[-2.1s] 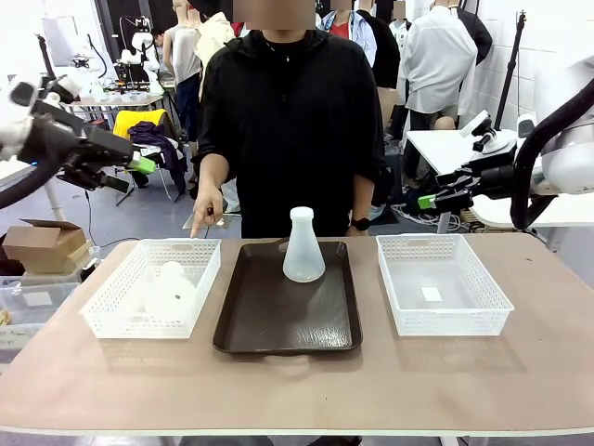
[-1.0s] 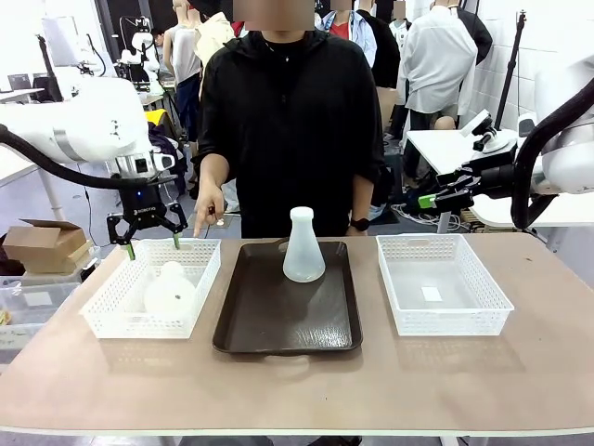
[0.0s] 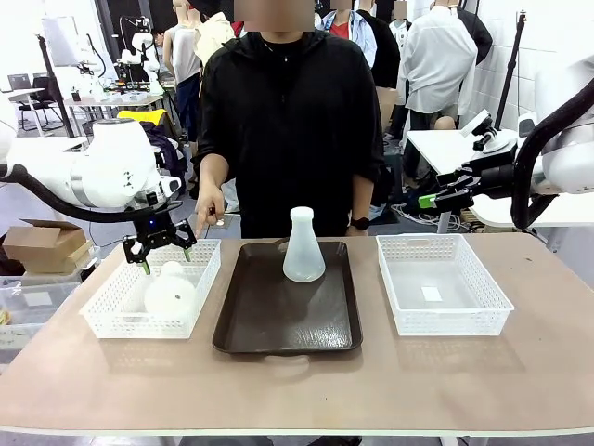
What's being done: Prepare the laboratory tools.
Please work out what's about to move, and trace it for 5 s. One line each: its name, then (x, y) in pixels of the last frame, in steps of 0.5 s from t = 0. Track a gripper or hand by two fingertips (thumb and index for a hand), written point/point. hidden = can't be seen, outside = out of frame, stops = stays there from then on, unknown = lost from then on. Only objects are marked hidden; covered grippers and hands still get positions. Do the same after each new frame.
hand on the left: (219, 219)/(197, 238) (218, 219)/(197, 238) (219, 219)/(198, 238) (219, 219)/(199, 239) (219, 219)/(200, 239) (220, 219)/(201, 238) (220, 218)/(201, 238) (220, 217)/(200, 237) (249, 218)/(236, 238) (281, 217)/(274, 236) (280, 214)/(273, 234)
hand on the right: (345, 251)/(351, 267) (345, 251)/(351, 267) (345, 251)/(351, 267) (345, 251)/(351, 267) (345, 251)/(351, 267) (346, 251)/(351, 267) (346, 251)/(352, 267) (347, 251)/(352, 267) (351, 250)/(356, 266) (363, 247)/(368, 263) (365, 248)/(371, 264)
robot's left gripper: (186, 262)/(148, 274) (187, 271)/(150, 280) (187, 271)/(150, 278) (188, 273)/(153, 281) (183, 280)/(159, 285) (181, 282)/(159, 286) (181, 282)/(159, 286) (181, 282)/(159, 286) (181, 282)/(159, 286) (184, 278)/(162, 282) (184, 277)/(162, 280)

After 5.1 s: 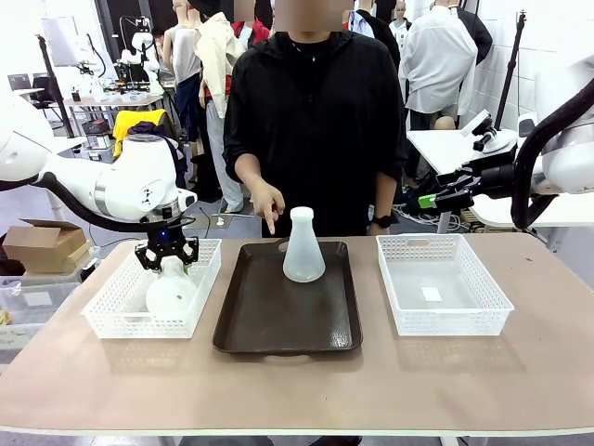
large translucent conical flask: (172, 289) (172, 289) (171, 288) (167, 278) (167, 243) (208, 214) (240, 209) (248, 217) (258, 226) (268, 242) (276, 266)
hand on the left: (280, 214)/(273, 234) (273, 213)/(266, 233) (272, 213)/(267, 234) (272, 213)/(267, 234) (271, 212)/(267, 233) (270, 212)/(265, 234) (269, 213)/(264, 234) stops
hand on the right: (365, 248)/(370, 264) (355, 249)/(360, 265) (353, 248)/(359, 264) (352, 248)/(357, 264) stops
robot's left gripper: (184, 277)/(162, 280) (184, 277)/(162, 280) (184, 277)/(162, 280) (179, 262)/(157, 265) (181, 212)/(160, 213) (253, 179)/(235, 175) (257, 170)/(242, 167) (267, 181)/(253, 177) (281, 185)/(278, 175) (284, 227)/(289, 212) (288, 242)/(293, 226)

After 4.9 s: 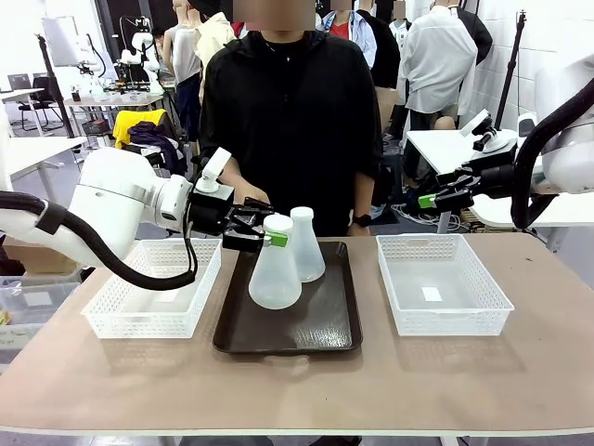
large translucent conical flask: (276, 264) (276, 272) (278, 282) (279, 287) stops
robot's left gripper: (289, 240)/(294, 224) (288, 249)/(291, 234) (290, 259)/(292, 244) (292, 264)/(294, 249) (287, 272)/(290, 249) (279, 282)/(284, 257) (274, 282)/(279, 257) stops

